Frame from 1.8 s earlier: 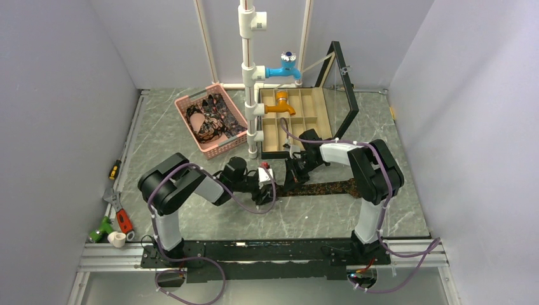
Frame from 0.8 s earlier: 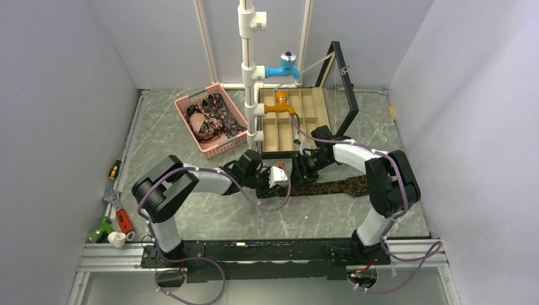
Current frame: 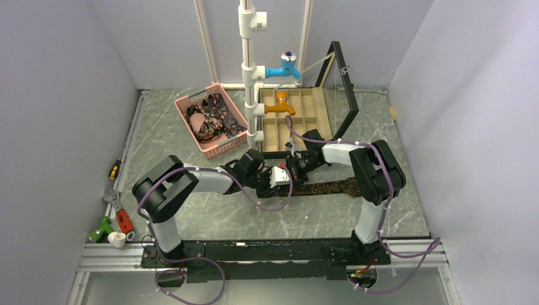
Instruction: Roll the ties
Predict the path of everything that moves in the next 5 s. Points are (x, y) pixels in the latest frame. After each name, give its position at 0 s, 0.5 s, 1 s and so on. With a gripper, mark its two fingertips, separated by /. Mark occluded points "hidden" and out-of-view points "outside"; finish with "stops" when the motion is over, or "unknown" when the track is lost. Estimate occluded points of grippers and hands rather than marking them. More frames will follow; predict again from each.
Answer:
robot's left gripper: (279, 190)/(279, 195) (279, 186)/(280, 204) (286, 186)/(287, 197) (284, 192)/(284, 195) (278, 188)/(278, 203) (290, 188)/(291, 198) (286, 191)/(287, 196) (286, 191)/(287, 196) (268, 186)/(272, 201) (275, 187)/(277, 201) (284, 189)/(284, 196)
robot's right gripper: (281, 189)/(281, 189) (286, 189)/(286, 189) (286, 189)/(286, 189) (286, 191)/(286, 191) (290, 193)/(290, 193) (290, 193)/(290, 193) (290, 189)/(295, 190) (284, 192)/(287, 193) stops

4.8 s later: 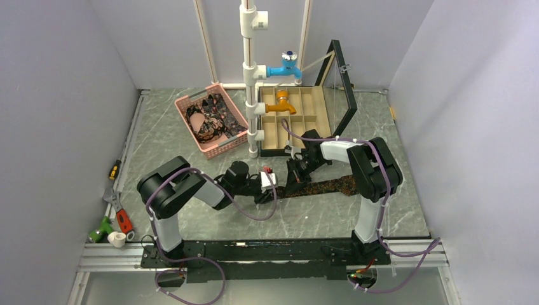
robot's right gripper: (286, 193)/(286, 193) (286, 193)/(286, 193) (287, 192)/(289, 193) (284, 186)/(289, 186) (284, 189)/(284, 189) (289, 190)/(289, 190) (292, 190)/(292, 190) (287, 184)/(294, 184) (281, 191)/(284, 191) (288, 191)/(288, 191) (293, 191)/(293, 191)

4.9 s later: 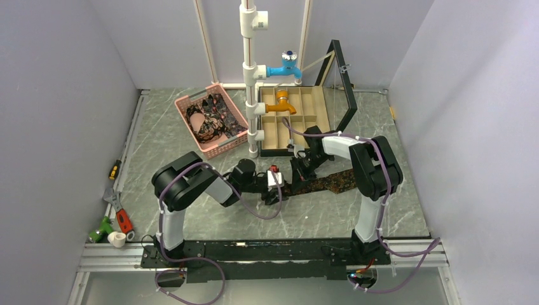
robot's left gripper: (286, 183)/(287, 199) (285, 190)/(285, 195) (282, 191)/(282, 196) (282, 191)/(282, 196) (280, 187)/(282, 203) (288, 181)/(290, 197) (293, 185)/(295, 191) (290, 187)/(290, 193) stops
robot's right gripper: (293, 191)/(293, 191) (293, 189)/(297, 189) (282, 186)/(290, 187) (282, 188)/(286, 189) (290, 188)/(290, 188) (296, 186)/(296, 186) (296, 186)/(296, 186) (301, 180)/(309, 177) (326, 187)/(331, 182) (322, 186)/(327, 181) (342, 176)/(342, 176)

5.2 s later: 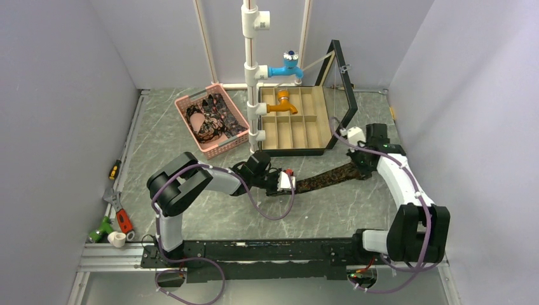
dark patterned tie: (331, 177) (342, 174) (342, 174) (344, 173) (345, 173) (346, 175) (350, 179) stops
robot's right gripper: (361, 171)/(361, 171) (388, 160)/(399, 158) (361, 178)/(366, 178) (349, 181)/(353, 182) (372, 159)/(377, 161) (376, 161)/(381, 162) (390, 177)/(396, 177) (379, 143)/(401, 143) (320, 166)/(330, 169) (300, 187)/(307, 190) (292, 187)/(298, 189)

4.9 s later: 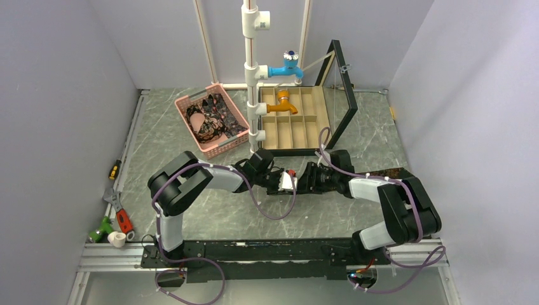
dark patterned tie: (352, 181) (352, 181) (352, 181) (352, 181) (350, 181) (348, 181) (346, 181) (346, 181) (345, 181) (343, 179) (341, 179)
robot's left gripper: (291, 188)/(290, 194) (291, 188)/(290, 194) (291, 188)/(290, 194) (291, 188)/(290, 194) (291, 188)/(290, 194) (281, 183)/(280, 205) (276, 168)/(282, 191) (279, 181)/(282, 201) (289, 183)/(291, 193) (283, 186)/(283, 192) (281, 185)/(281, 191)

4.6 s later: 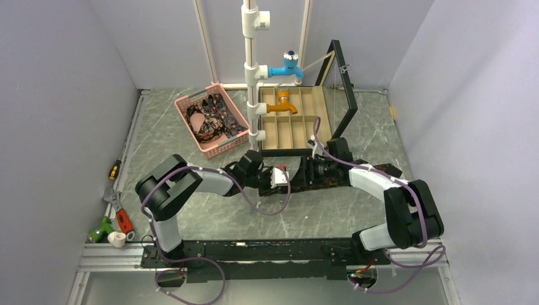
robot's right gripper: (289, 184)/(297, 184) (288, 185)/(290, 186) (288, 184)/(288, 184) (291, 184)/(291, 184) (291, 184)/(291, 184) (287, 181)/(294, 182) (286, 185)/(286, 185) (293, 187)/(294, 187) (293, 187)/(293, 187) (285, 182)/(292, 183) (283, 187)/(283, 187)

